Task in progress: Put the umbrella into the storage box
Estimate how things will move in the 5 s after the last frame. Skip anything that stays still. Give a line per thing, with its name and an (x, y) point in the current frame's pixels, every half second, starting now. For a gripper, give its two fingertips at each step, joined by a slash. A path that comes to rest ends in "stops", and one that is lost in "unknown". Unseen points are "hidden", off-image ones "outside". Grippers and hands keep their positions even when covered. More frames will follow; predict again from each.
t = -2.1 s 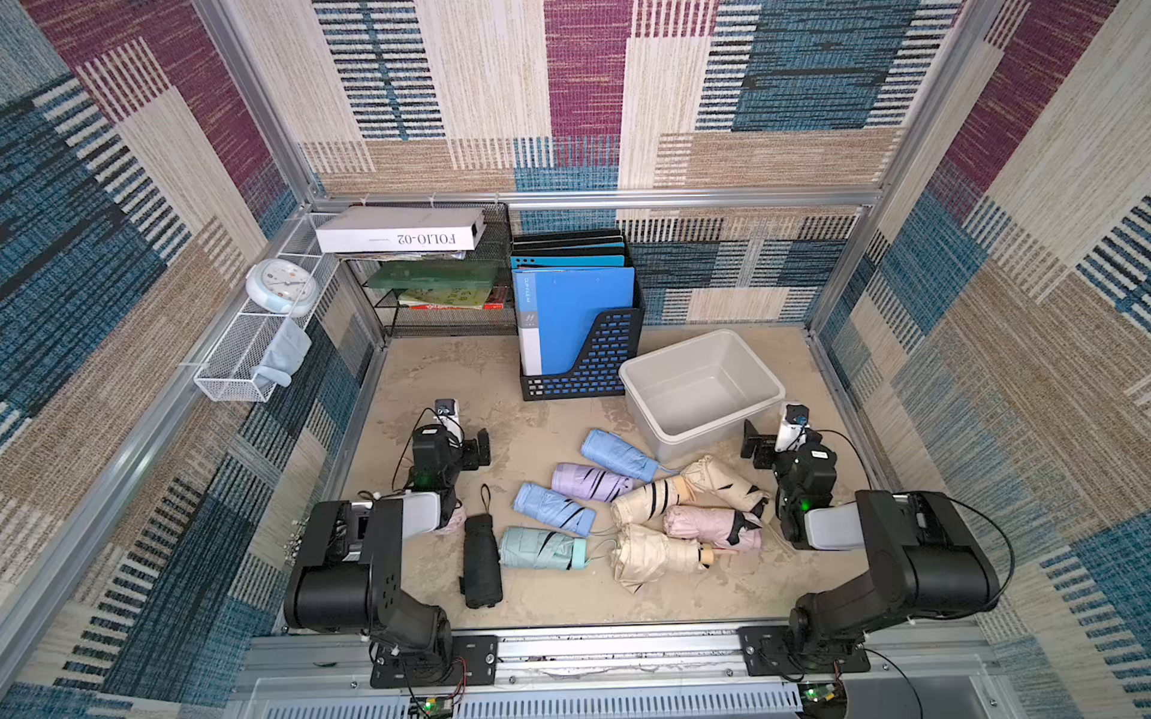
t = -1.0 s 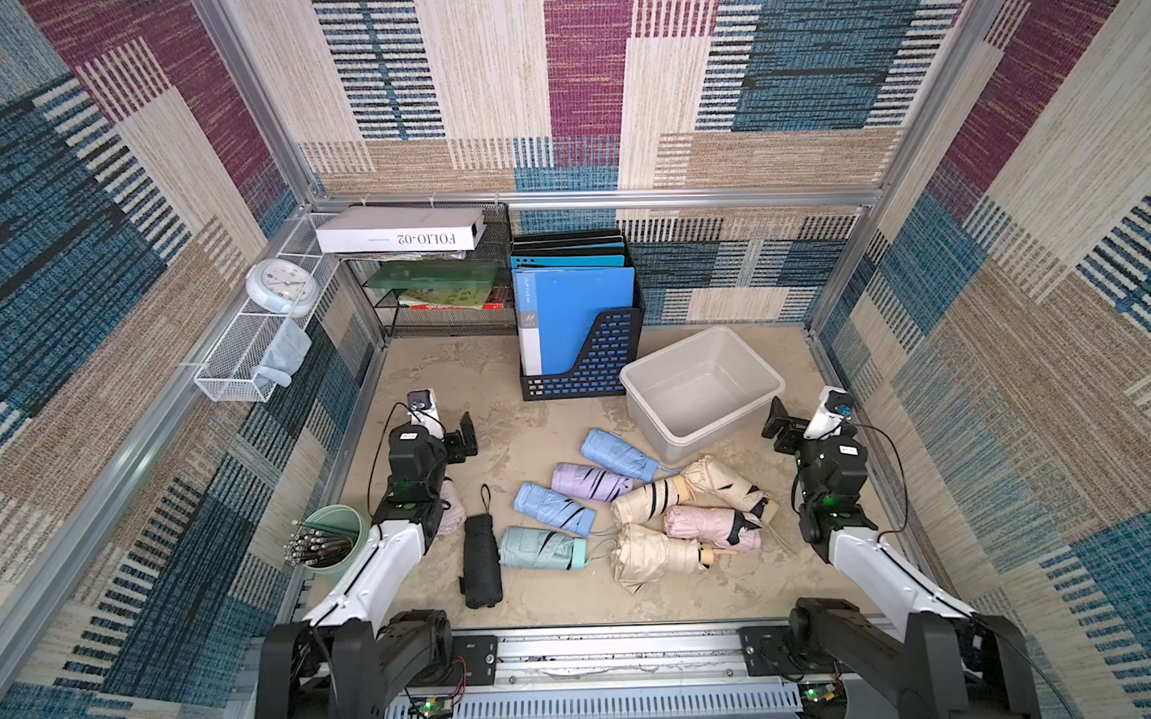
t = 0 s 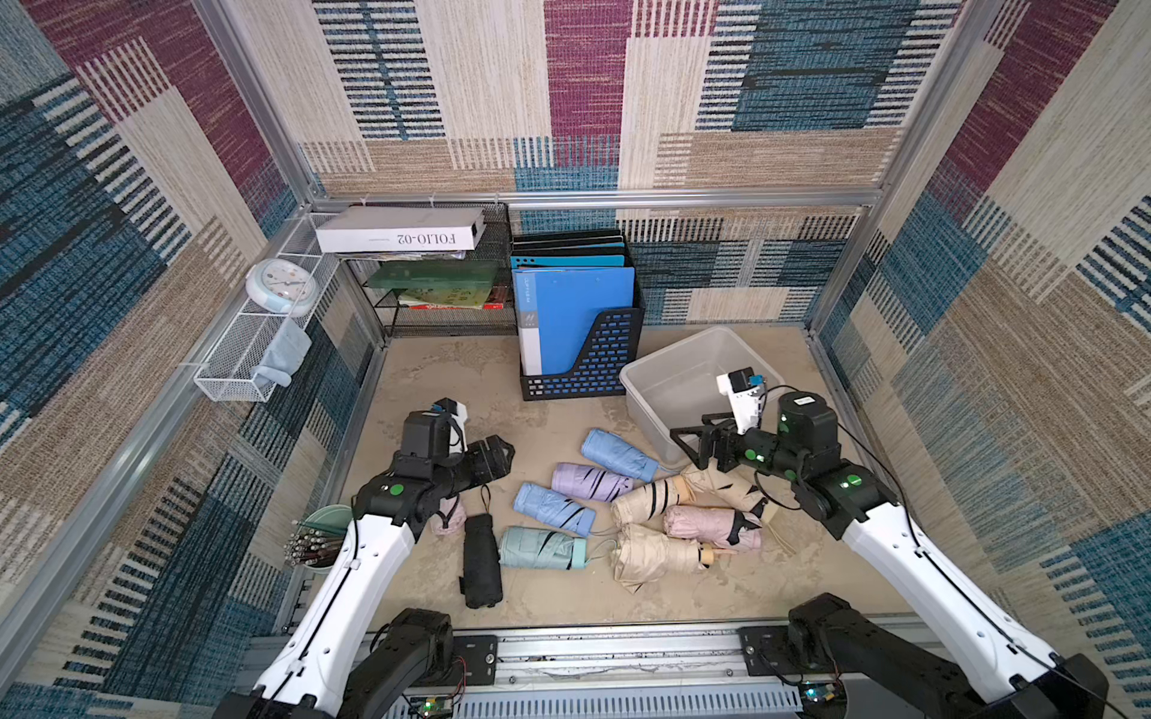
lavender folded umbrella: (592, 482) (592, 482) (592, 482) (592, 482) (592, 482) (592, 482) (592, 480) (595, 470) (594, 458) (592, 447) (590, 437)
robot's left gripper: (478, 464)/(514, 450) (484, 473)/(520, 456) (473, 479)/(508, 458) (472, 478)/(506, 457) (472, 478)/(506, 457) (472, 477)/(506, 456) (472, 477)/(505, 455) (478, 471)/(509, 448) (503, 466)/(533, 440) (543, 436)/(568, 414) (545, 432)/(573, 411)
robot's right gripper: (670, 432)/(700, 420) (599, 500)/(619, 466) (588, 498)/(599, 459) (582, 502)/(588, 464) (586, 505)/(591, 469) (584, 502)/(587, 476) (587, 491)/(588, 478) (588, 480)/(591, 465) (587, 469)/(590, 454) (574, 457)/(576, 441) (571, 451)/(573, 434)

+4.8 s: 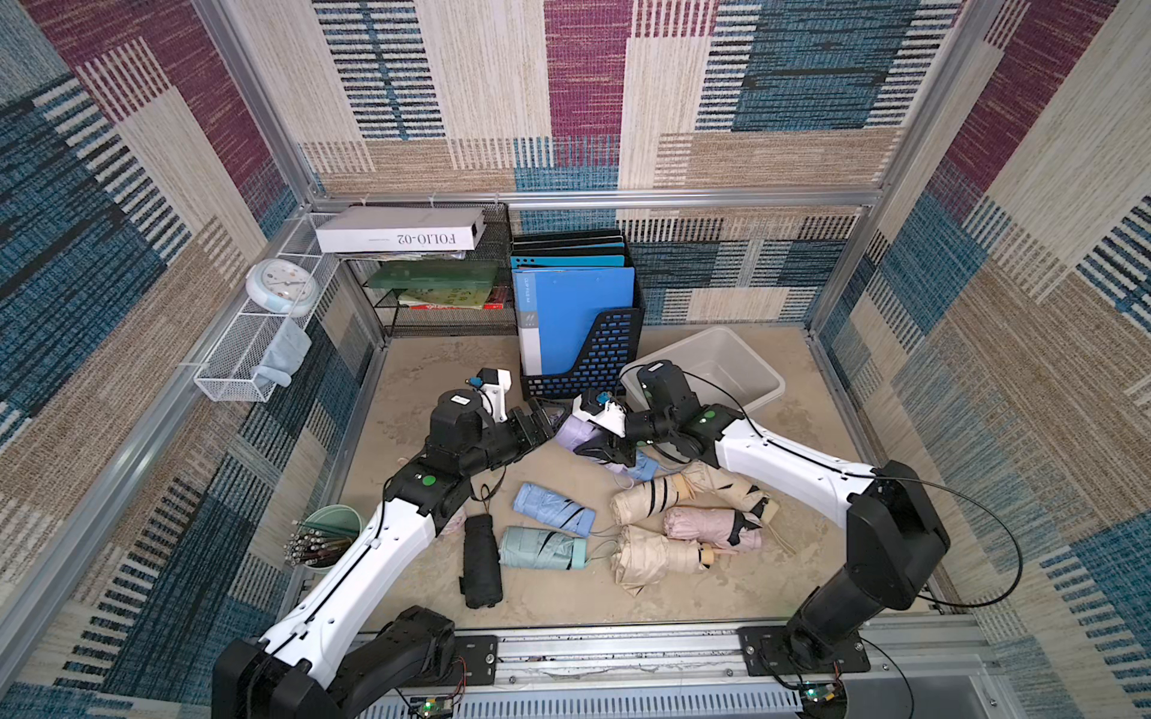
lavender folded umbrella: (592, 439) (588, 435) (581, 426) (579, 413) (573, 390) (562, 336) (567, 310) (604, 325) (622, 351) (635, 365) (651, 359)
robot's left gripper: (546, 427)/(572, 408) (550, 427)/(571, 411) (552, 421)/(562, 413) (557, 408)/(568, 400) (552, 389)/(562, 381) (537, 327)/(548, 321) (552, 295)/(570, 303) (602, 311)/(616, 331) (628, 358)/(630, 378) (642, 381)/(636, 394) (642, 367)/(625, 406)
robot's right gripper: (574, 450)/(576, 434) (568, 446)/(570, 429) (562, 439)/(564, 423) (562, 436)/(569, 404) (584, 419)/(604, 380) (613, 365)/(639, 357) (637, 332)/(648, 348) (632, 312)/(619, 349) (634, 317)/(628, 356) (625, 343)/(626, 360) (644, 339)/(644, 350)

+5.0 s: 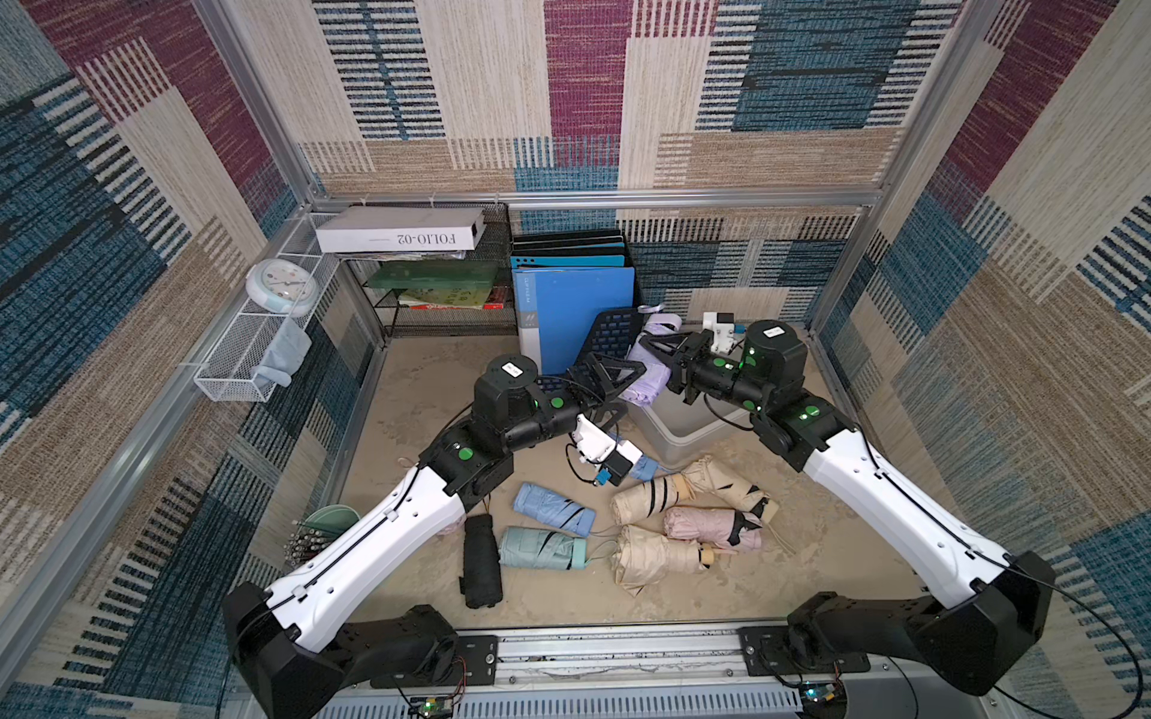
lavender folded umbrella: (651, 359) (688, 348) (684, 383) (672, 412) (662, 413) hidden hidden (649, 431) (647, 431) hidden hidden
robot's left gripper: (642, 367)/(625, 406) (614, 343)/(623, 398) (554, 390)/(598, 397) (544, 441)/(581, 425) (587, 433)/(616, 412) (628, 421)/(648, 400) (637, 416)/(647, 406) (629, 407)/(634, 403) (608, 407)/(638, 392) (532, 463)/(566, 444) (498, 515)/(536, 488)
robot's right gripper: (643, 339)/(644, 350) (680, 337)/(688, 342) (672, 385)/(683, 383) (658, 420)/(666, 417) (657, 429)/(664, 425) (660, 421)/(675, 414) (678, 390)/(694, 387) (705, 381)/(722, 381) (702, 372)/(722, 373) (634, 391)/(657, 381) (589, 480)/(609, 454)

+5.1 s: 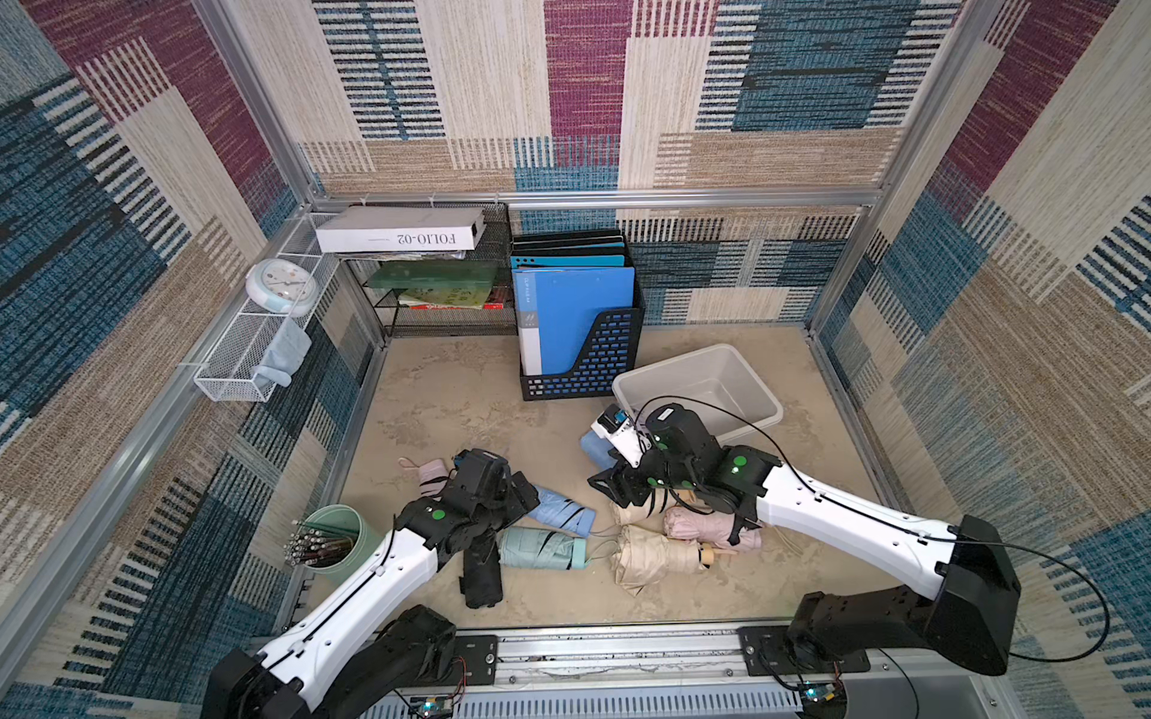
light blue umbrella with dark stripes: (554, 509) (554, 509) (554, 509) (554, 502) (554, 493) (554, 481) (561, 442) (572, 442) (575, 443) (580, 438) (593, 428)
robot's left gripper: (499, 521)/(536, 492) (511, 520)/(545, 484) (522, 518)/(550, 481) (529, 520)/(551, 493) (535, 512)/(546, 497) (531, 480)/(542, 462) (536, 440)/(545, 421) (544, 438)/(552, 419) (550, 439)/(557, 419) (554, 438)/(562, 417) (545, 439)/(562, 391)
robot's right gripper: (589, 482)/(609, 456) (592, 477)/(614, 452) (590, 470)/(613, 446) (593, 467)/(618, 445) (604, 465)/(629, 445) (602, 449)/(628, 434) (606, 437)/(635, 429) (590, 446)/(617, 442) (565, 441)/(582, 435) (571, 437)/(579, 436) (581, 421)/(587, 420)

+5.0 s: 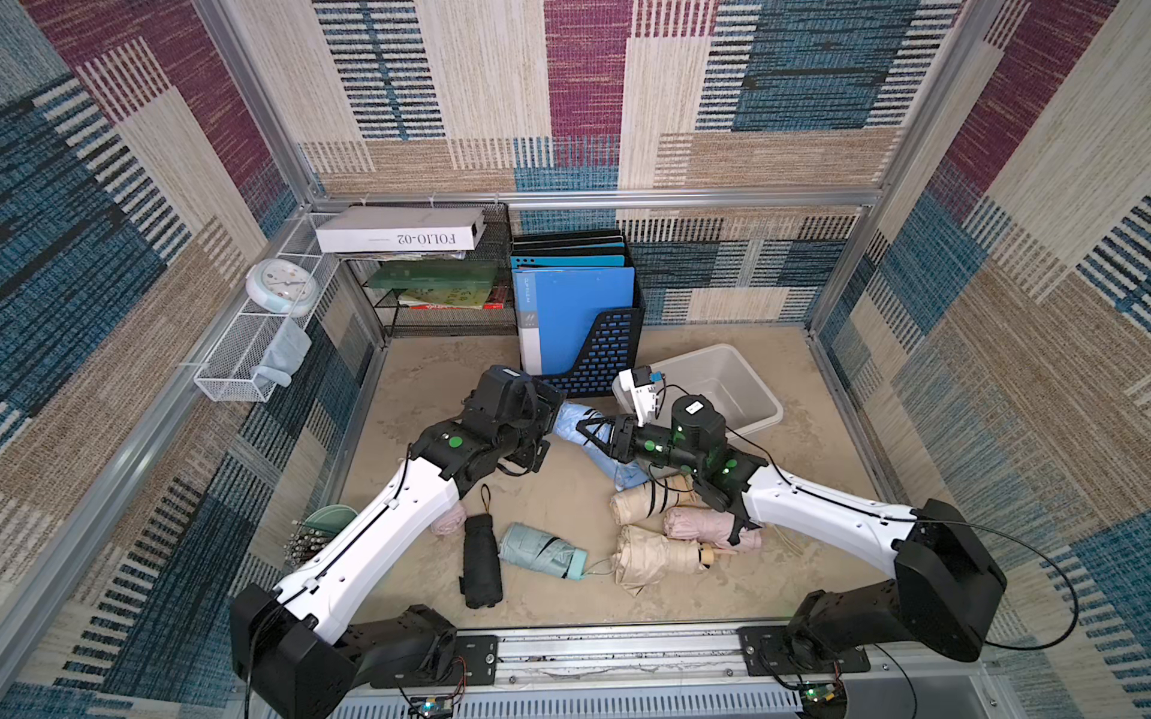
light blue umbrella with dark stripes: (592, 430) (606, 406) (617, 437) (609, 463) (606, 467) (606, 434) (606, 379) (613, 354) (618, 349) (620, 349) (634, 356)
robot's left gripper: (547, 441)/(564, 393) (522, 382)/(570, 376) (565, 393)/(590, 451) (596, 447)/(599, 500) (596, 473)/(596, 498) (596, 472)/(596, 487) (590, 395)/(600, 405) (599, 376)/(613, 384) (605, 373)/(619, 381) (605, 373)/(619, 382) (592, 367)/(631, 401)
robot's right gripper: (579, 423)/(585, 422) (608, 409)/(616, 404) (633, 444)/(637, 431) (626, 469)/(624, 453) (620, 474)/(618, 458) (618, 435)/(630, 396) (644, 383)/(671, 387) (597, 363)/(621, 366) (592, 349)/(611, 355) (593, 346)/(607, 351) (608, 345)/(621, 348)

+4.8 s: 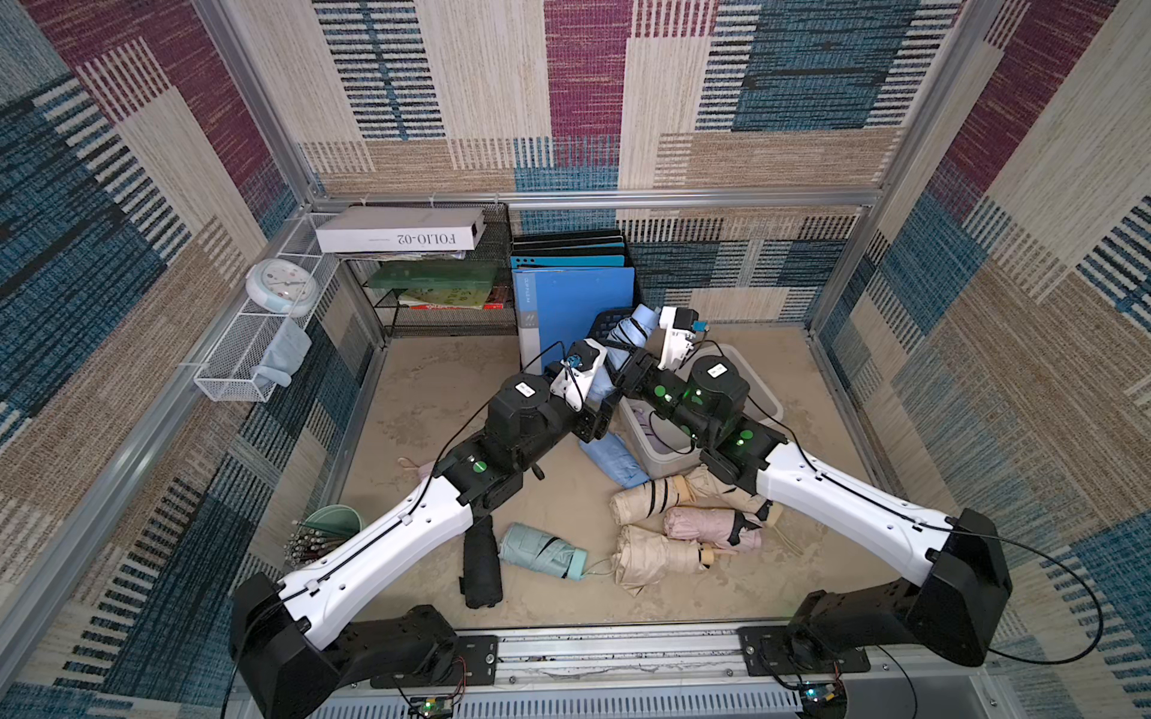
light blue umbrella with dark stripes: (622, 351) (652, 363) (673, 381) (672, 405) (669, 421) stops
robot's left gripper: (592, 365)/(627, 390) (584, 385)/(622, 415) (597, 423)/(628, 418) (616, 429)/(638, 418) (628, 427)/(642, 419) (628, 427)/(642, 418) (602, 426)/(622, 415) (536, 475)/(561, 457) (505, 497)/(535, 478) (508, 528)/(540, 505) (505, 535)/(535, 506)
robot's right gripper: (599, 343)/(610, 347) (651, 341)/(668, 342) (655, 388)/(673, 383) (656, 414)/(672, 409) (658, 429)/(674, 425) (656, 428)/(679, 423) (667, 410)/(689, 408) (642, 398)/(664, 394) (596, 484)/(618, 462) (591, 519)/(615, 494) (583, 567)/(598, 530)

